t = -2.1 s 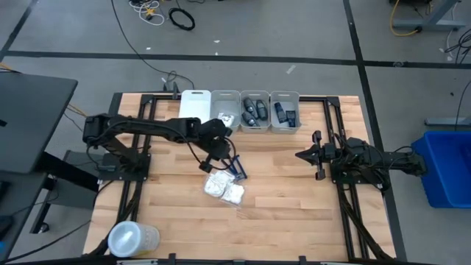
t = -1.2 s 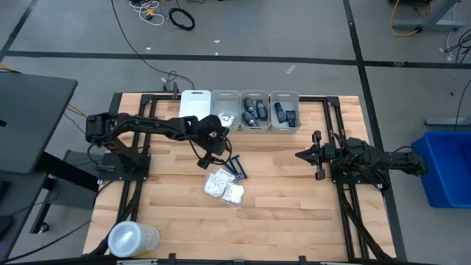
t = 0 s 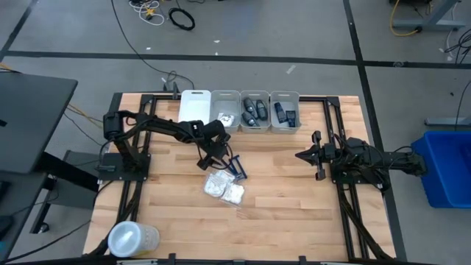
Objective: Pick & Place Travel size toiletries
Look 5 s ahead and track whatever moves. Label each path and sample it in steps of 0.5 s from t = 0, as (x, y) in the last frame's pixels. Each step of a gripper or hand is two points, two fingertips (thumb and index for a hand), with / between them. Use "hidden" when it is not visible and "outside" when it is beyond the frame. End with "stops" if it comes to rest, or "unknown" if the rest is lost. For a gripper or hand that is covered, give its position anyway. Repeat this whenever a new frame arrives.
blue disposable razor: (233, 167) (233, 167) (233, 167) (233, 167) (234, 169) (234, 169) (235, 169) (234, 169) (231, 167) (231, 160) (232, 151)
robot's left gripper: (230, 156)/(223, 165) (230, 155)/(223, 164) (230, 157)/(223, 165) (230, 158)/(223, 166) (228, 160)/(224, 164) (225, 162)/(223, 164) (225, 162)/(223, 164) (223, 162)/(222, 163) (224, 159)/(222, 161) (223, 154)/(222, 156) (223, 145)/(222, 147)

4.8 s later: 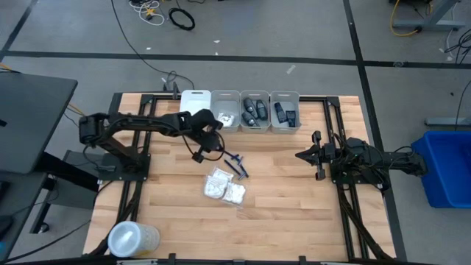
blue disposable razor: (231, 155) (233, 144) (226, 120) (219, 107) (205, 98) (199, 96) (196, 105) (195, 104) (195, 107) (195, 111) (196, 116)
robot's left gripper: (223, 149)/(222, 151) (223, 139)/(222, 141) (216, 119)/(216, 121) (209, 110)/(209, 112) (196, 104)/(197, 105) (192, 102)/(193, 104) (190, 112)/(191, 113) stops

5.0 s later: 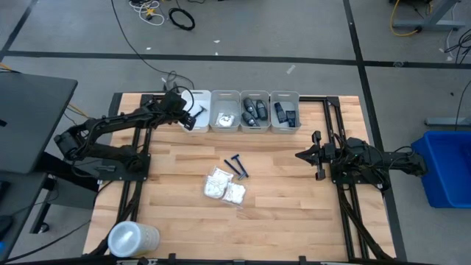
robot's left gripper: (187, 112)/(191, 114) (187, 111)/(192, 115) (192, 108)/(194, 110) (198, 111)/(199, 112) (205, 121)/(205, 121) (209, 130)/(210, 130) (213, 149)/(213, 149) (212, 162)/(212, 163) (208, 169)/(207, 170) (204, 172)/(203, 177) (206, 167)/(202, 177)

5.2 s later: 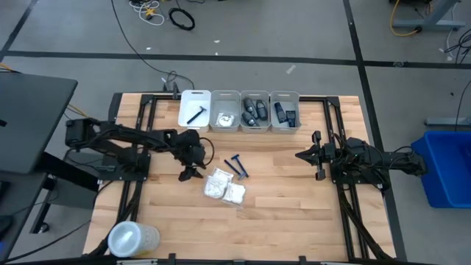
clear bag of white cotton pads: (215, 186) (215, 186) (215, 186) (215, 187) (214, 188) (214, 188) (213, 189) (213, 187) (212, 180) (211, 171) (209, 155)
robot's left gripper: (207, 169)/(204, 178) (208, 174)/(205, 181) (207, 177)/(205, 183) (207, 179)/(206, 181) (206, 180)/(206, 180) (206, 180)/(206, 180) (207, 179)/(207, 180) (206, 177)/(206, 178) (206, 170)/(206, 171) (207, 164)/(207, 165) (205, 153)/(205, 153)

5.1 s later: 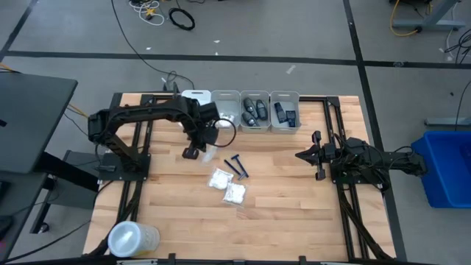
clear bag of white cotton pads: (209, 152) (213, 142) (215, 132) (216, 123) (213, 113) (214, 105) (221, 100) (222, 98) (219, 98) (217, 99) (217, 102)
robot's left gripper: (206, 151)/(206, 152) (208, 140)/(208, 140) (209, 132)/(209, 132) (210, 121)/(210, 122) (208, 108)/(208, 108) (209, 103)/(209, 103) (220, 97)/(220, 97) (220, 96)/(220, 97) (216, 99)/(216, 100) (213, 99)/(213, 99) (212, 98)/(213, 100)

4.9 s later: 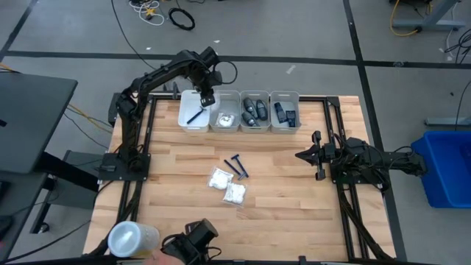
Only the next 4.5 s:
clear bag of white cotton pads: (216, 100) (224, 110) (224, 110) (224, 110) (224, 110) (224, 110) hidden hidden hidden (224, 110)
human hand: (181, 262)/(160, 251) (182, 263)/(160, 251) (190, 261)/(168, 246) (185, 264)/(173, 259) outside outside outside outside outside outside
robot's left gripper: (212, 98)/(213, 99) (212, 96)/(214, 102) (213, 97)/(215, 103) (219, 105)/(220, 109) (222, 99)/(222, 103) (226, 101)/(226, 105) (243, 114)/(243, 118) (246, 126)/(246, 130) (233, 146)/(232, 149) (227, 150)/(226, 154)

